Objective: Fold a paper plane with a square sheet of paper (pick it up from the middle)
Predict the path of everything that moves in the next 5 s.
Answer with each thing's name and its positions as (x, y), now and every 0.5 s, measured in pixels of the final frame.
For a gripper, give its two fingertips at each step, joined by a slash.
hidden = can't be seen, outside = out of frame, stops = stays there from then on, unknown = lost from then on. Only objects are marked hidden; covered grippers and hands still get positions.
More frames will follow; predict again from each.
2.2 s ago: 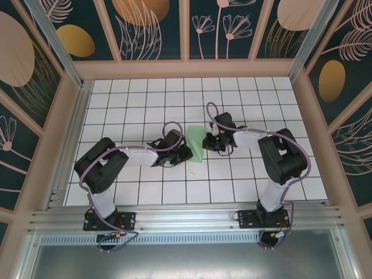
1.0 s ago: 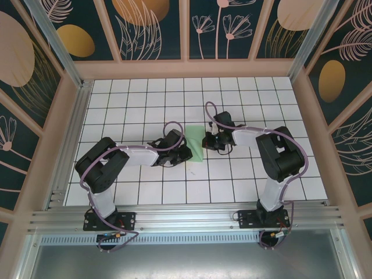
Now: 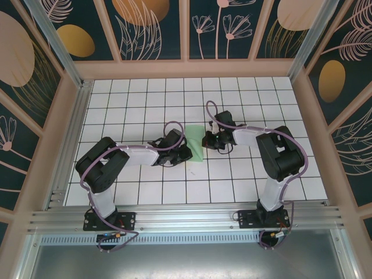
robot's left gripper: (188, 157)/(190, 155) (189, 156)/(191, 154) (197, 140)/(200, 139) (195, 144)/(196, 143) (193, 146)/(194, 145) stops
robot's right gripper: (203, 145)/(203, 145) (202, 145)/(203, 145) (202, 145)/(203, 145) (202, 145)/(203, 145) (202, 145)/(203, 145) (202, 144)/(203, 145) (201, 143)/(203, 144) (204, 139)/(205, 140) (200, 152)/(200, 152) (200, 156)/(200, 157) (202, 156)/(202, 156)

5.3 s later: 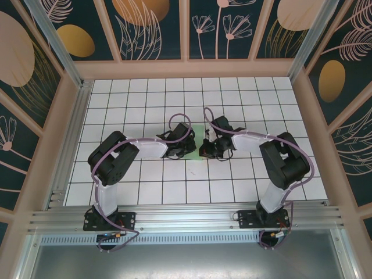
robot's left gripper: (192, 147)/(193, 147) (192, 147)/(193, 147) (192, 147)/(193, 147) (192, 147)/(193, 147) (189, 145)/(190, 145) (182, 137)/(184, 137) (184, 131)/(186, 130) (194, 149)/(195, 149) (196, 152)/(196, 152) (195, 152)/(196, 152) (187, 142)/(187, 142)

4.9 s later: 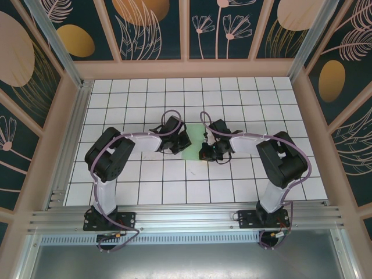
green folded paper: (194, 142) (194, 141) (194, 141) (194, 141) (194, 142) (194, 143) (194, 143) (195, 143) (189, 141) (160, 134) (159, 137)
robot's left gripper: (188, 144)/(188, 144) (184, 135)/(184, 135) (168, 122)/(171, 120) (166, 144)/(173, 140) (177, 145)/(184, 140) (188, 150)/(195, 144) (191, 147)/(196, 143) (194, 144)/(197, 142) (190, 143)/(191, 143) (163, 124)/(163, 124) (164, 140)/(164, 140)
robot's right gripper: (201, 160)/(202, 160) (201, 160)/(201, 160) (197, 149)/(205, 150) (198, 139)/(206, 140) (199, 141)/(201, 141) (202, 143)/(203, 143) (205, 143)/(205, 143) (205, 143)/(205, 143) (206, 133)/(212, 138) (218, 124)/(231, 131) (224, 124)/(238, 132)

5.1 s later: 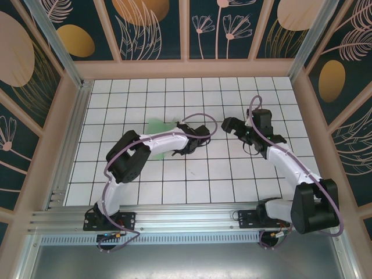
green folded paper: (160, 138) (179, 140) (181, 142) (181, 142) (181, 142) (181, 143) (183, 144) (185, 148) stops
robot's left gripper: (169, 142)/(169, 142) (183, 144)/(189, 147) (186, 130)/(203, 130) (153, 141)/(170, 134) (149, 143)/(165, 134) (149, 144)/(165, 135) (164, 142)/(175, 135) (180, 148)/(185, 144) (180, 147)/(185, 144) (179, 150)/(184, 147) (180, 145)/(185, 143)
robot's right gripper: (224, 124)/(239, 132) (226, 126)/(241, 134) (221, 131)/(234, 140) (192, 151)/(204, 159) (181, 154)/(190, 160) (183, 155)/(186, 157) (192, 163)/(192, 163) (195, 163)/(195, 163) (192, 162)/(195, 163) (193, 159)/(194, 160) (195, 160)/(195, 161)

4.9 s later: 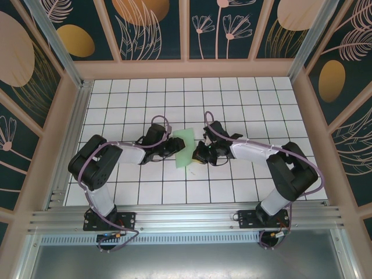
robot's left gripper: (180, 148)/(185, 145) (179, 138)/(184, 136) (178, 142)/(181, 141) (178, 142)/(181, 141) (178, 142)/(181, 141) (178, 142)/(181, 141) (178, 142)/(181, 141) (178, 142)/(181, 141) (177, 140)/(180, 139) (174, 137)/(176, 136) (172, 142)/(173, 141)
robot's right gripper: (193, 159)/(194, 159) (198, 164)/(198, 164) (193, 157)/(193, 158) (184, 152)/(185, 153) (182, 152)/(183, 152) (182, 153)/(182, 153) (181, 153)/(182, 153) (181, 153)/(183, 154) (178, 152)/(183, 155) stops

